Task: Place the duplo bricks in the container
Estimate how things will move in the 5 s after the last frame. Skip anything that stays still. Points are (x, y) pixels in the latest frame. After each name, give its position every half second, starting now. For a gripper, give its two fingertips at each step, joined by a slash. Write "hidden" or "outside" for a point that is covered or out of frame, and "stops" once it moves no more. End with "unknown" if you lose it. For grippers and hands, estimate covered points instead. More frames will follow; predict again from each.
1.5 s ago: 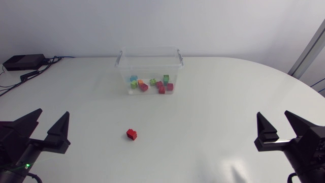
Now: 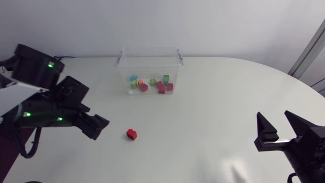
red duplo brick: (132, 134) hidden hidden hidden hidden (128, 123) (124, 79) (125, 57) (129, 60) (133, 75) (137, 86)
robot's left gripper: (89, 111)/(109, 126) (110, 130)/(127, 145) (119, 131)/(135, 145) (121, 130)/(137, 141) (127, 133)/(133, 137) (125, 121)/(130, 125) (119, 78)/(126, 81) (125, 62)/(131, 64) (126, 57)/(131, 58) (122, 63)/(138, 67) (112, 56)/(131, 61)

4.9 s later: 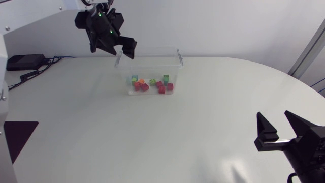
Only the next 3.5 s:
robot's left gripper: (115, 56)/(134, 61) (93, 60)/(113, 65) (69, 68)/(92, 73) (46, 80)/(74, 85) (46, 99)/(75, 106) (42, 108)/(71, 112) (42, 113)/(70, 115) unknown

